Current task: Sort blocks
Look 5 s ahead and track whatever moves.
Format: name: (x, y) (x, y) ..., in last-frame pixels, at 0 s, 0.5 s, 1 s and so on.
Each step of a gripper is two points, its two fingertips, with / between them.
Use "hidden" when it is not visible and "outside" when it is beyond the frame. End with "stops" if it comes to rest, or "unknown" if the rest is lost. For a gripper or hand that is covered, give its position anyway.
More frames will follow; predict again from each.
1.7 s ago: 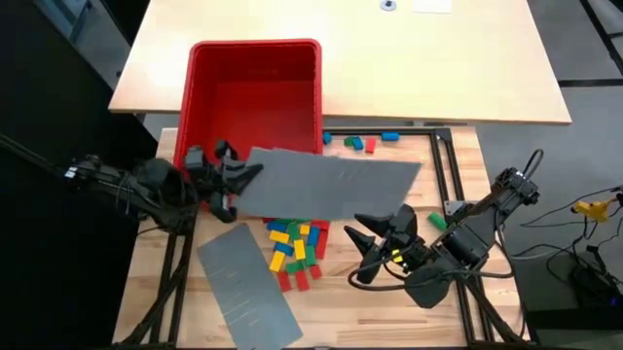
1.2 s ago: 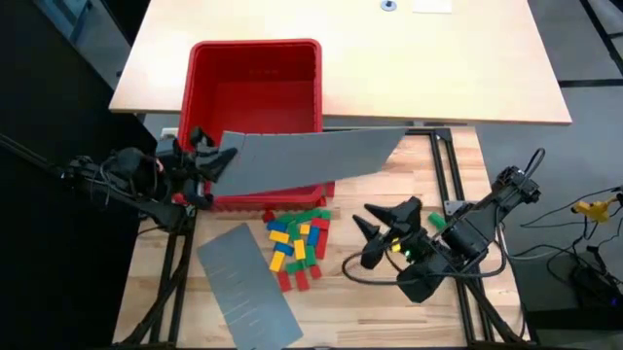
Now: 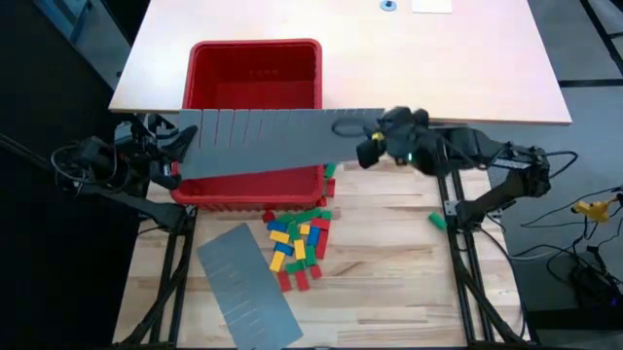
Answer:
grey slotted divider: (276, 140) (259, 134) (250, 128) (247, 121) (244, 119) (242, 118) (241, 118) (242, 109) (246, 97) (260, 103) (259, 118)
left gripper: (198, 127)/(193, 131) (178, 120)/(174, 124) (166, 112)/(162, 116) (160, 104)/(156, 108) (158, 98)/(154, 102) (155, 95)/(151, 99) (155, 95)/(151, 99) (155, 95)/(151, 99) (164, 101)/(160, 104) (193, 122)/(189, 125) (186, 119)/(182, 122)
right gripper: (364, 142)/(375, 124) (353, 127)/(359, 108) (349, 113)/(352, 99) (351, 103)/(351, 96) (351, 102)/(352, 98) (349, 105)/(351, 102) (340, 106)/(342, 103) (338, 98)/(340, 95) (334, 74)/(336, 72) (336, 69)/(338, 66) (338, 88)/(340, 86)

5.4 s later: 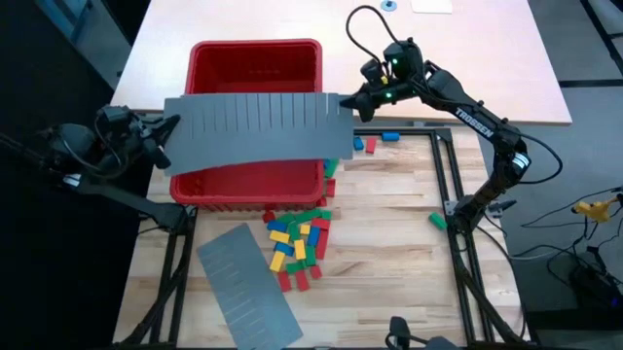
grey slotted divider: (259, 129) (249, 111) (243, 102) (212, 100) (183, 103) (193, 109) (193, 106) (202, 93) (217, 87) (234, 91) (253, 100)
left gripper: (180, 117)/(176, 120) (165, 105)/(162, 108) (154, 96)/(150, 99) (146, 90)/(142, 93) (147, 88)/(143, 91) (167, 97)/(163, 99) (162, 91)/(158, 94) (152, 79)/(148, 82) (172, 80)/(168, 83) (197, 100)/(194, 102) (223, 130)/(219, 131)
right gripper: (339, 104)/(341, 101) (334, 85)/(336, 82) (334, 77)/(337, 71) (334, 76)/(339, 69) (334, 76)/(340, 68) (330, 79)/(336, 71) (328, 80)/(334, 73) stops

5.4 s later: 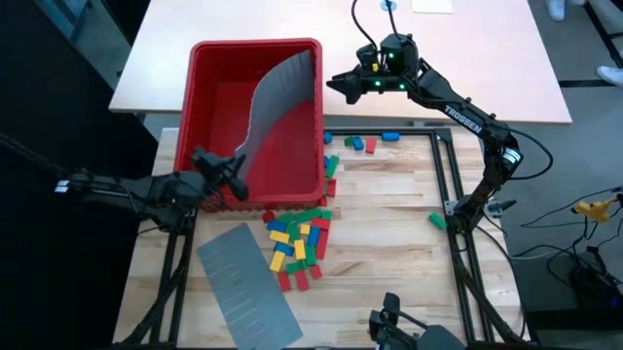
grey slotted divider: (270, 108) (265, 115) (264, 122) (263, 123) (263, 125) (255, 124) (252, 129) (254, 135) stops
left gripper: (245, 156)/(241, 157) (237, 165)/(233, 166) (235, 173)/(231, 173) (238, 176)/(234, 176) (231, 171)/(227, 171) (212, 164)/(208, 163) (207, 172)/(203, 170) (213, 177)/(209, 173) (220, 175)/(216, 170) (201, 157)/(197, 148) (186, 142)/(178, 136)
right gripper: (326, 84)/(332, 77) (326, 84)/(332, 77) (326, 84)/(332, 77) (326, 84)/(332, 77) (326, 84)/(332, 77) (327, 83)/(333, 76) (327, 82)/(333, 75) (327, 81)/(333, 74) (328, 81)/(334, 74) (331, 90)/(337, 83) (325, 97)/(331, 90)

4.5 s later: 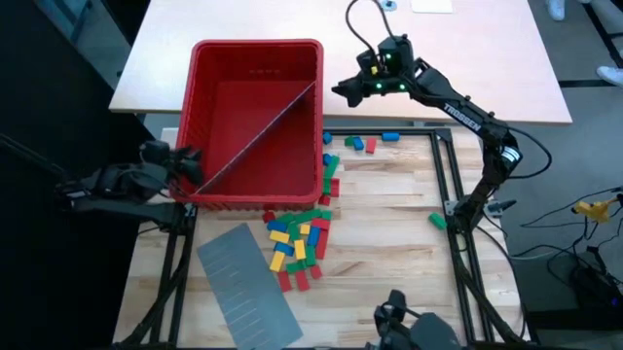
left gripper: (202, 157)/(199, 149) (187, 143)/(179, 137) (173, 130)/(162, 127) (170, 130)/(163, 128) (178, 137)/(174, 135) (186, 142)/(183, 140) (201, 152)/(199, 150) (208, 154)/(205, 151) (214, 156)/(211, 153) stops
right gripper: (331, 89)/(338, 83) (325, 96)/(332, 89) (320, 102)/(327, 94) (319, 94)/(325, 89) (319, 91)/(324, 87) (314, 90)/(320, 87) (306, 105)/(312, 100) (302, 113)/(309, 108) (299, 121)/(306, 116) (303, 124)/(309, 118) (307, 127)/(313, 121)

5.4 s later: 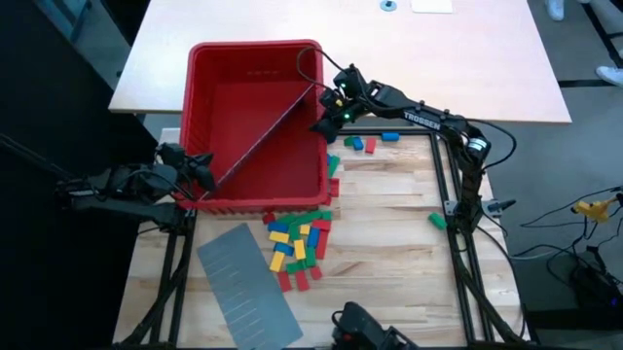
grey slotted divider: (258, 143) (264, 147) (269, 149) (274, 151) (286, 146) stops
red plastic bin: (253, 127) (258, 131) (262, 133) (266, 135) (277, 130) stops
right gripper: (310, 129)/(315, 123) (314, 129)/(319, 123) (318, 125)/(324, 119) (321, 123)/(327, 117) (331, 112)/(336, 107) (329, 115)/(334, 110) (322, 124)/(328, 118) (321, 127)/(327, 121) (334, 118)/(339, 112) (322, 136)/(328, 130) (323, 150)/(326, 144)

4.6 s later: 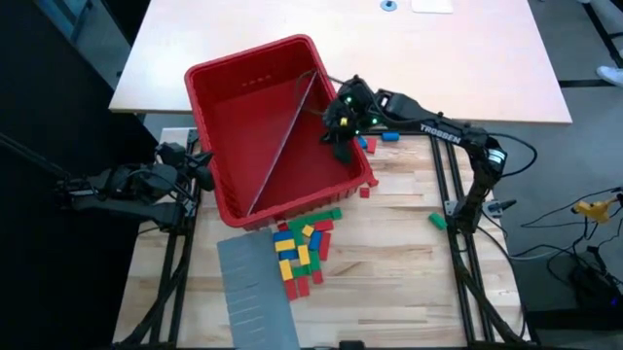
grey slotted divider: (283, 144) (283, 144) (283, 144) (284, 144) (290, 142) (296, 140) (300, 138) (304, 138) stops
grey slotted divider: (258, 297) (258, 297) (258, 297) (258, 297) (259, 297) (265, 295) (270, 294) stops
red plastic bin: (274, 131) (274, 131) (274, 131) (275, 131) (282, 128) (287, 127) (291, 126) (294, 125) stops
yellow block: (284, 245) (284, 245) (284, 245) (284, 245) (285, 245) (297, 244) (306, 245) (311, 246) stops
yellow block: (285, 269) (285, 269) (285, 269) (285, 269) (287, 269) (295, 269) (302, 270) (306, 270) stops
yellow block: (303, 255) (303, 255) (303, 255) (303, 255) (305, 255) (314, 253) (322, 253) (327, 253) stops
yellow cube: (308, 230) (308, 230) (308, 230) (308, 230) (309, 230) (317, 227) (328, 226) (333, 226) stops
blue block: (282, 236) (282, 236) (282, 236) (282, 236) (283, 236) (295, 235) (305, 235) (311, 236) stops
blue block: (287, 255) (287, 255) (287, 255) (287, 255) (289, 255) (298, 255) (307, 256) (312, 256) stops
blue block: (314, 240) (314, 240) (314, 240) (314, 240) (315, 240) (322, 240) (330, 239) (335, 239) stops
red block: (290, 290) (290, 290) (290, 290) (290, 290) (292, 290) (299, 290) (304, 291) stops
red block: (303, 286) (303, 286) (303, 286) (303, 286) (303, 286) (308, 286) (314, 286) stops
long red block: (324, 247) (324, 247) (324, 247) (324, 247) (325, 247) (332, 246) (341, 245) (345, 245) stops
red block: (323, 226) (323, 226) (323, 226) (323, 226) (324, 226) (331, 224) (341, 224) (347, 223) stops
green block: (301, 271) (301, 271) (301, 271) (301, 271) (302, 271) (311, 270) (318, 269) (322, 269) stops
green block: (314, 261) (314, 261) (314, 261) (314, 261) (315, 261) (324, 261) (333, 260) (337, 260) stops
right gripper: (320, 140)/(326, 134) (323, 153)/(326, 146) (327, 157)/(330, 150) (338, 160)/(340, 154) (345, 156)/(346, 149) (349, 144)/(350, 137) (354, 136)/(355, 130) (357, 130)/(358, 124) (358, 124)/(360, 117) (357, 117)/(360, 111) (354, 111)/(357, 105)

